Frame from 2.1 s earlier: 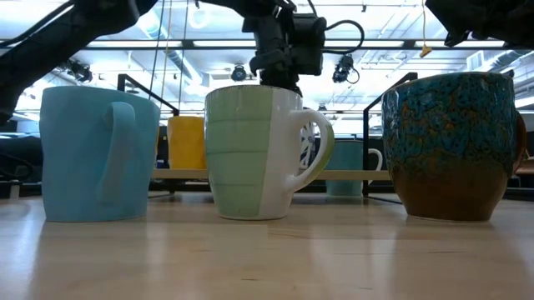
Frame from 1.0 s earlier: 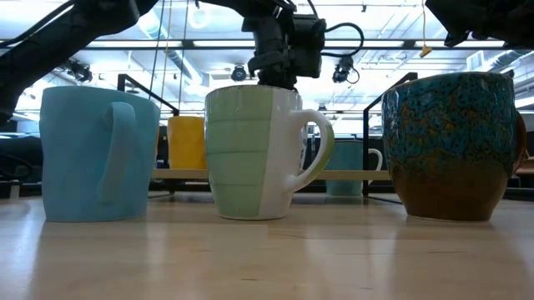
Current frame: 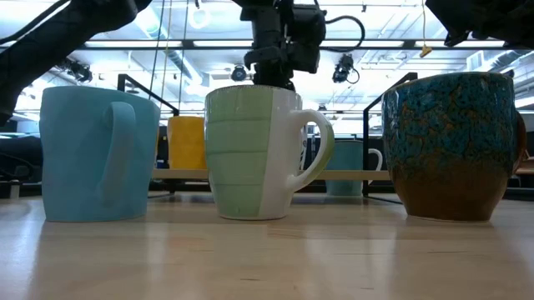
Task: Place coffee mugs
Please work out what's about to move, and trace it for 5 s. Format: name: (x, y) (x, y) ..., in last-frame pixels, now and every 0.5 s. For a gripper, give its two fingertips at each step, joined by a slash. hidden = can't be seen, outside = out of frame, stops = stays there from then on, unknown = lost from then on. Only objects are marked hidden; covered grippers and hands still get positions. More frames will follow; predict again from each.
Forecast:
robot's left gripper: (281, 124)/(278, 121) (282, 108)/(280, 105) (321, 89)/(323, 91) (330, 97)/(333, 97) (317, 86)/(318, 86) (315, 90)/(315, 90) (297, 58)/(297, 58) (268, 66)/(268, 66) (245, 66)/(245, 66) (235, 70)/(235, 70) (232, 76)/(232, 76)
robot's right gripper: outside/(425, 3) outside/(425, 3) outside/(425, 3) outside/(425, 1) (429, 2)/(421, 9) (410, 16)/(405, 21) (374, 17)/(375, 22) (334, 48)/(338, 51) (322, 95)/(326, 96) (320, 118)/(325, 119) (318, 133)/(327, 135)

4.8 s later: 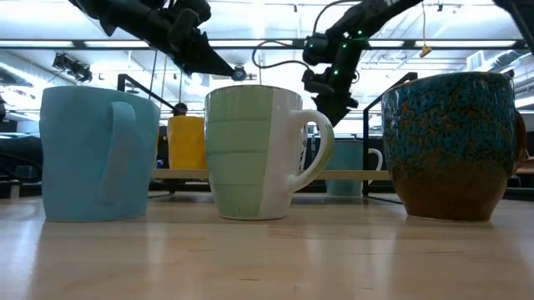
blue and white patterned mug: (279, 142) (279, 142) (279, 142) (279, 142) (279, 142) (289, 142) stops
teal mug with white handle: (346, 167) (346, 167) (345, 167) (345, 167) (338, 167) (334, 167) stops
wooden shelf with black frame: (268, 158) (268, 158) (268, 158) (268, 158) (268, 158) (277, 158) stops
robot's right gripper: (316, 128)/(325, 130) (319, 140)/(329, 143) (317, 151)/(325, 152) (326, 152)/(328, 153) (333, 152)/(333, 152) (341, 152)/(339, 152) (342, 152)/(337, 152) (336, 143)/(333, 144) (318, 137)/(319, 139) (313, 143)/(315, 146) (324, 156)/(325, 157)

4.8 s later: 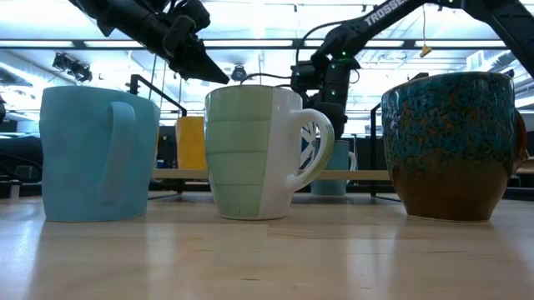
teal mug with white handle: (330, 167) (330, 164) (331, 160) (332, 135) (339, 131) (345, 133) (347, 133) (345, 137) stops
robot's right gripper: (322, 153)/(324, 155) (327, 157)/(327, 157) (337, 146)/(335, 146) (340, 118)/(338, 118) (355, 118)/(353, 119) (359, 119)/(357, 119) (363, 121)/(360, 122) (362, 128)/(359, 128) (360, 129)/(352, 129) (358, 121)/(348, 122) (356, 102)/(347, 104)

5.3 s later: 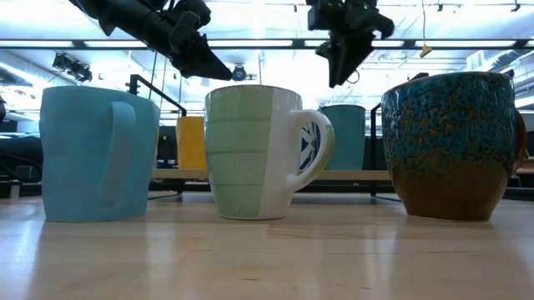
robot's left gripper: (232, 77)/(232, 76) (233, 75)/(234, 73) (234, 74)/(235, 72) (235, 72)/(236, 70) (235, 71)/(236, 69) (229, 50)/(230, 48) (225, 36)/(225, 32) stops
robot's right gripper: (338, 83)/(331, 86) (297, 68)/(295, 73) (287, 93)/(286, 93) (289, 127)/(290, 121) (286, 145)/(286, 138) (290, 158)/(290, 150) (292, 160)/(291, 152) (291, 160)/(291, 152) (289, 159)/(289, 151) (273, 148)/(272, 142) (250, 157)/(250, 148)

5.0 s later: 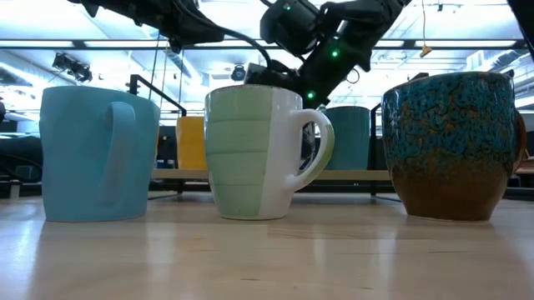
robot's left gripper: (224, 38)/(225, 35) (224, 38)/(225, 35) (223, 42)/(223, 39) (222, 43)/(221, 39) (213, 15)/(210, 9) (210, 14)/(206, 7) (208, 21)/(205, 15) (207, 37)/(205, 32) stops
robot's right gripper: (250, 157)/(250, 148) (243, 150)/(244, 142) (244, 143)/(245, 134) (268, 66)/(269, 62) (308, 49)/(305, 52) (363, 40)/(351, 48) (407, 63)/(371, 65) (410, 70)/(376, 66) (410, 98)/(380, 95) (411, 126)/(390, 125) (406, 125)/(397, 124)

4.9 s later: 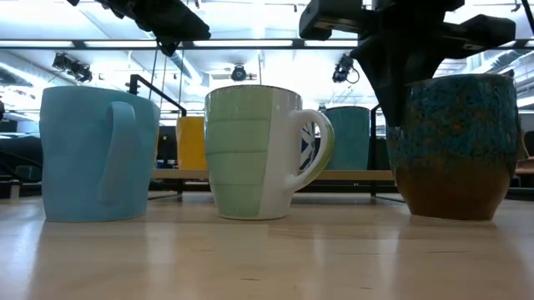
speckled blue and brown mug: (452, 146) (451, 142) (411, 122) (374, 94) (357, 118) (356, 125) (359, 128) stops
robot's left gripper: (210, 36)/(209, 31) (210, 35)/(209, 30) (211, 34)/(209, 29) (211, 35)/(209, 29) (208, 39)/(207, 34) stops
robot's right gripper: (406, 125)/(398, 125) (392, 121)/(381, 121) (360, 110)/(353, 111) (352, 92)/(348, 94) (350, 108)/(349, 110) (350, 114)/(349, 115) (355, 115)/(353, 116) (358, 114)/(355, 116) (362, 113)/(357, 116) (355, 99)/(351, 102) (315, 74)/(312, 79)

